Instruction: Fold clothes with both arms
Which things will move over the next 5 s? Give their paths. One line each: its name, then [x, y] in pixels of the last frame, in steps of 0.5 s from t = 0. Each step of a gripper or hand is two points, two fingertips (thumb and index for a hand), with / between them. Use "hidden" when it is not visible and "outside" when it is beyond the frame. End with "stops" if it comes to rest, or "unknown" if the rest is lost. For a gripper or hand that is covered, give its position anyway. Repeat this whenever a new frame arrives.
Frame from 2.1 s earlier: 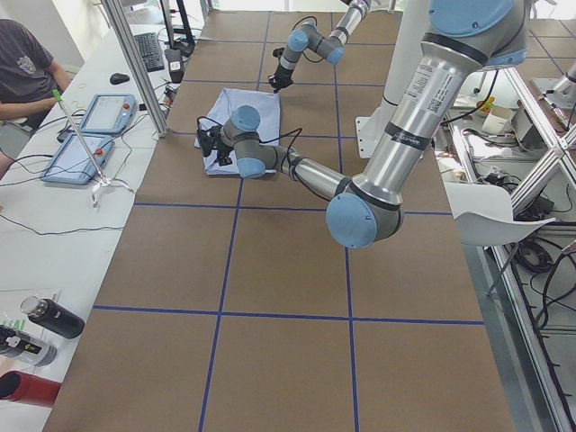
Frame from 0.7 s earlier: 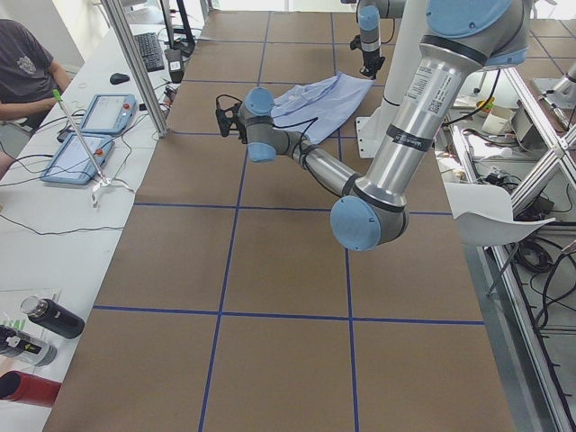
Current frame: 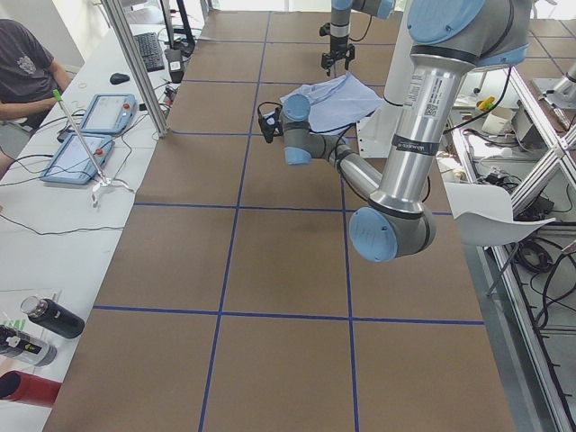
light blue shirt: [324, 110] [323, 110] [323, 110] [322, 110] [322, 110] [316, 114] [300, 124] [288, 131] [279, 134] [269, 137] [265, 139]
hand on the left: outside outside outside outside outside outside [48, 97]/[55, 102] [42, 99]/[49, 104] [32, 102]/[40, 107] [22, 105]/[30, 110] [17, 107]/[25, 112]
hand on the right: outside outside outside outside outside outside [25, 99]/[30, 107] [21, 101]/[25, 109] [13, 104]/[17, 113] [6, 107]/[9, 117] [2, 107]/[4, 116]
robot's left gripper: [285, 139]/[279, 124] [305, 147]/[298, 134] [310, 148]/[304, 136] [309, 149]/[304, 139] [307, 151]/[303, 143] [297, 151]/[297, 150] [258, 153]/[258, 153] [211, 153]/[211, 153] [196, 151]/[196, 147] [204, 160]/[203, 145] [218, 168]/[218, 152]
robot's right gripper: [331, 76]/[347, 70] [285, 62]/[301, 58] [270, 62]/[285, 58] [268, 65]/[283, 60] [267, 65]/[283, 61] [266, 65]/[282, 60] [266, 65]/[282, 60] [266, 67]/[281, 63] [268, 80]/[283, 77] [279, 99]/[291, 94] [296, 116]/[301, 105]

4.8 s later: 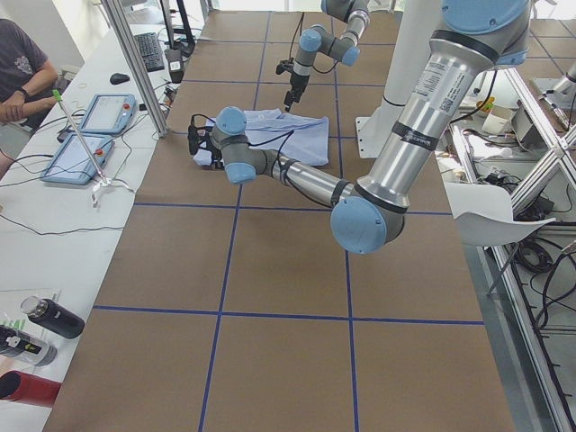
robot's left gripper: [213, 164]/[212, 149] [221, 170]/[220, 154] [223, 173]/[222, 157] [224, 174]/[223, 158] [225, 173]/[224, 157] [225, 172]/[224, 156] stops
robot's right gripper: [287, 110]/[296, 102] [305, 120]/[305, 106] [314, 122]/[308, 107] [315, 125]/[308, 110] [316, 125]/[308, 110] [314, 116]/[307, 101] [318, 106]/[311, 91] [310, 111]/[303, 96] [301, 119]/[295, 104] [293, 109]/[288, 94] [290, 101]/[285, 86]

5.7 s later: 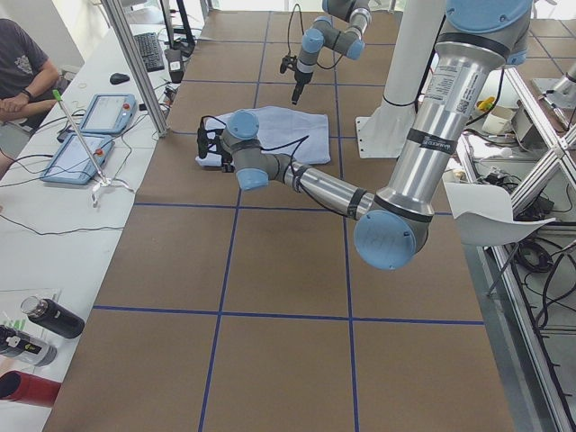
robot's left gripper: [223, 167]/[222, 151] [223, 168]/[222, 152] [223, 168]/[222, 152] [222, 167]/[222, 151] [222, 166]/[221, 150] [222, 165]/[221, 148] [222, 165]/[222, 148] [223, 166]/[222, 148] [247, 156]/[243, 137] [289, 155]/[281, 141] [320, 160]/[310, 147]
robot's right gripper: [295, 104]/[301, 91] [303, 110]/[316, 102] [308, 112]/[322, 109] [313, 115]/[327, 113] [315, 118]/[328, 115] [315, 118]/[324, 117] [319, 119]/[320, 118] [318, 117]/[319, 117] stops

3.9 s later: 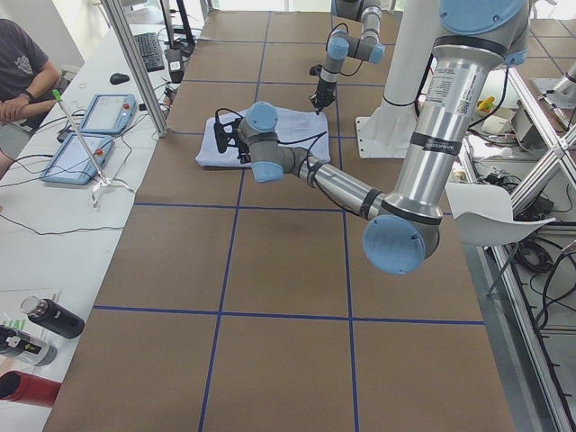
light blue shirt: [265, 138] [265, 138] [265, 138] [266, 138] [266, 137] [266, 137] [266, 138] [266, 140] [262, 141] [255, 142] [251, 143]
robot's left gripper: [239, 158]/[236, 139] [282, 155]/[275, 139] [317, 159]/[307, 146] [328, 163]/[319, 151] [330, 163]/[323, 154] [327, 153]/[327, 153] [335, 128]/[335, 127] [303, 118]/[303, 118] [268, 128]/[268, 128] [246, 143]/[245, 142] [225, 158]/[225, 158]
robot's right gripper: [318, 114]/[318, 114] [318, 113]/[318, 113] [318, 113]/[318, 113] [318, 113]/[318, 113] [318, 113]/[318, 113] [318, 112]/[318, 112] [322, 94]/[323, 94] [298, 89]/[298, 89] [264, 97]/[264, 97] [245, 107]/[246, 107] [236, 114]/[237, 114]

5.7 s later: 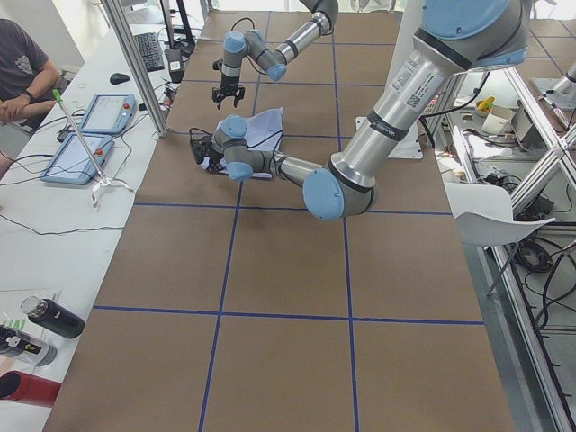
robot's left gripper: [209, 169]/[204, 156] [206, 169]/[205, 155] [204, 188]/[208, 173] [192, 229]/[202, 214] [182, 265]/[197, 246] [204, 281]/[223, 255] [216, 293]/[235, 267] [227, 306]/[244, 279] [231, 305]/[247, 277] [228, 299]/[245, 271] [227, 299]/[245, 271]
robot's right gripper: [221, 109]/[234, 107] [218, 97]/[234, 92] [227, 71]/[238, 64] [243, 41]/[248, 33] [267, 18]/[270, 10] [282, 11]/[283, 3] [289, 10]/[289, 2] [292, 10]/[291, 2] stops

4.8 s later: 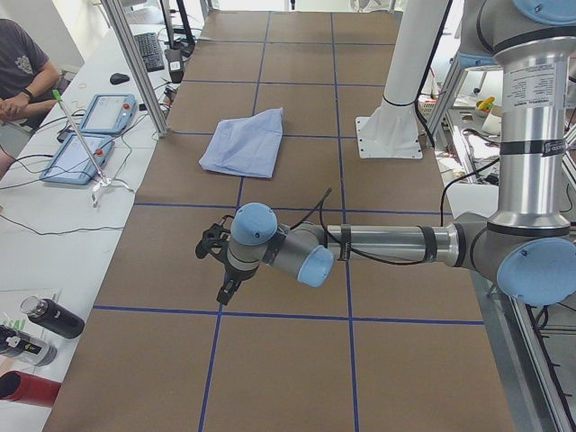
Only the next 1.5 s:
robot's left gripper: [227, 297]/[244, 270] [229, 301]/[246, 273] [231, 295]/[247, 267] [245, 283]/[259, 255]

